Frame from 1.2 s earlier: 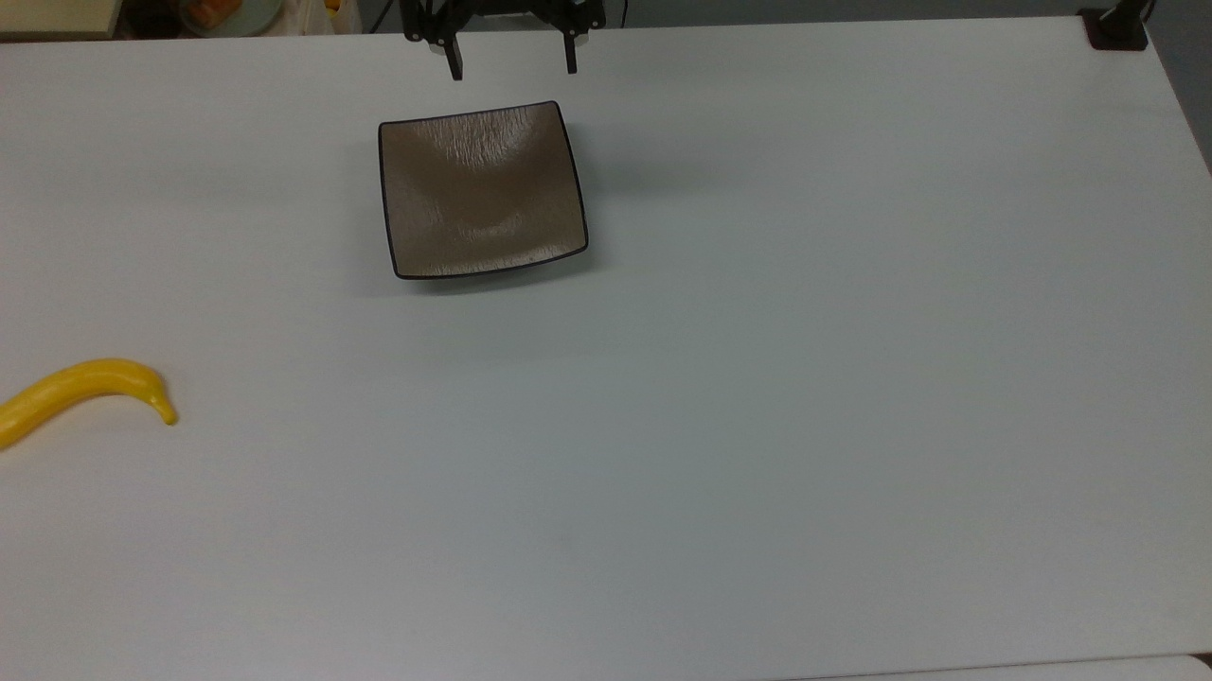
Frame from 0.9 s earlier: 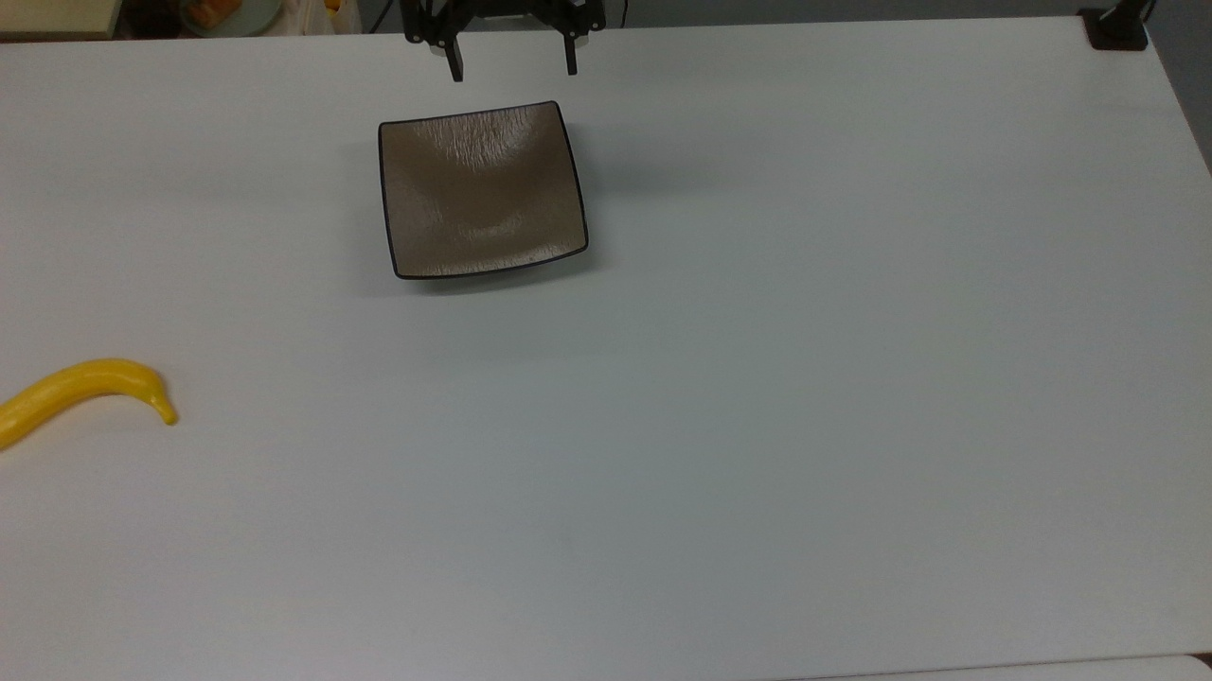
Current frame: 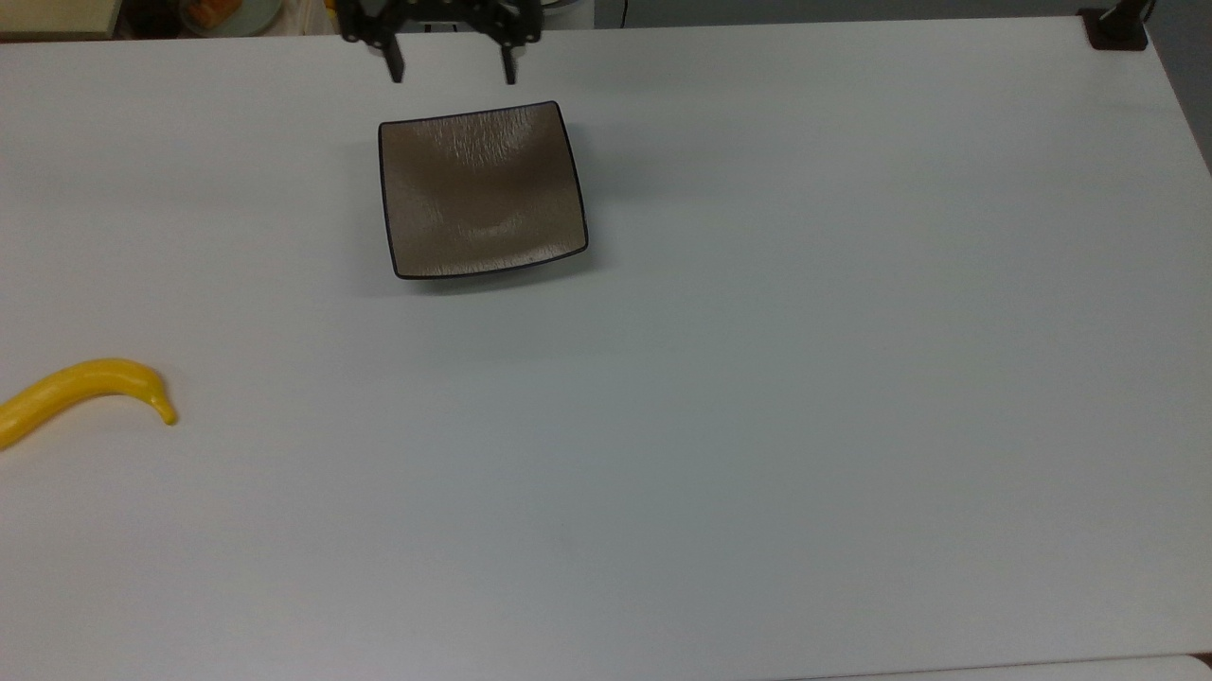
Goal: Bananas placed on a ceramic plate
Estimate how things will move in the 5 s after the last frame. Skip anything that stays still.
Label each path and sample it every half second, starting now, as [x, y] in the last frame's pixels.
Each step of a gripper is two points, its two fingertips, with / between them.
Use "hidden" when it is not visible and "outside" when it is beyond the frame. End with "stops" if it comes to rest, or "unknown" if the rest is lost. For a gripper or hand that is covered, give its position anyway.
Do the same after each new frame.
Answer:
yellow banana: [72, 388] [72, 388] [72, 388] [72, 388] [72, 388] [72, 388] [72, 388] [72, 393] [72, 397] [62, 382] [101, 292]
gripper: [407, 76]/[508, 77] [264, 88]/[348, 121] [151, 148]/[191, 206] [100, 245]/[117, 309] [54, 308]/[61, 370] [38, 325]/[41, 387] [56, 341]/[59, 403] [66, 359]/[70, 418] [68, 381]/[71, 409] [59, 383]/[61, 405] [66, 289]/[76, 311]

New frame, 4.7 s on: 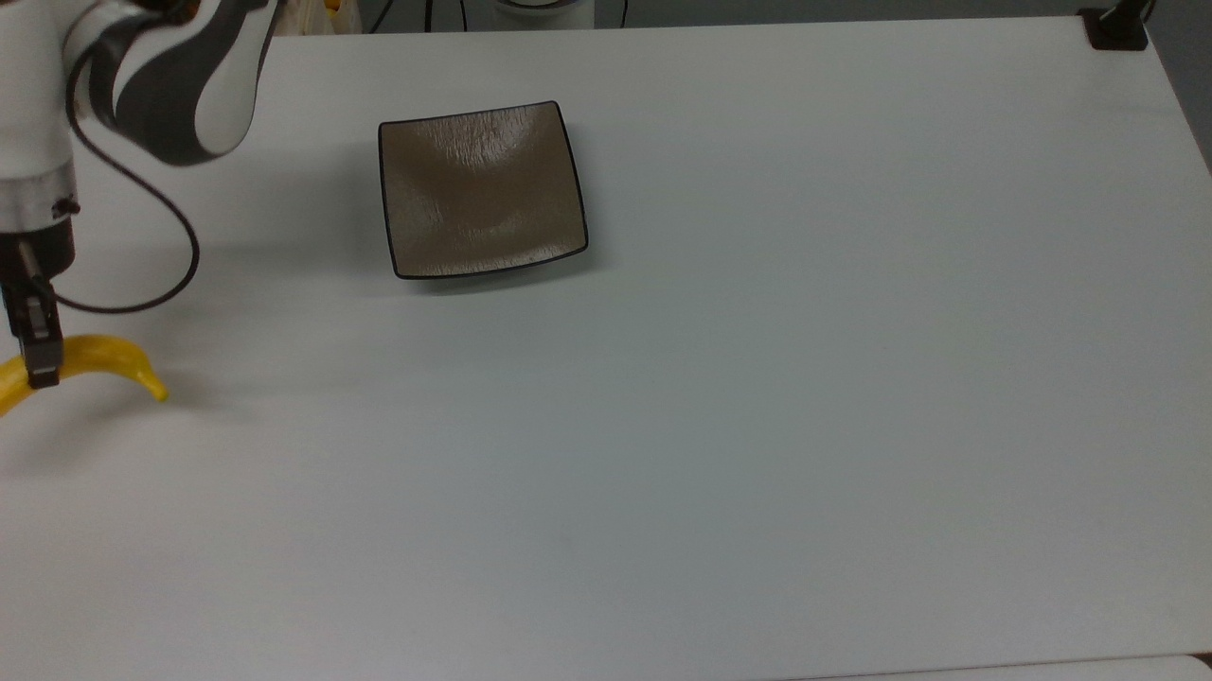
yellow banana: [53, 365] [142, 231] [324, 133] [402, 100] [429, 122] [444, 150] [465, 153] [466, 154] [481, 178] stops
gripper: [36, 358]/[41, 380] [118, 220]/[136, 240] [302, 125]/[333, 137] [391, 97]/[421, 106] [413, 122]/[441, 131] [429, 148]/[455, 158] [450, 152]/[475, 162] [449, 151]/[477, 162] [452, 150]/[482, 162] [449, 146]/[488, 162] [451, 98]/[536, 120]

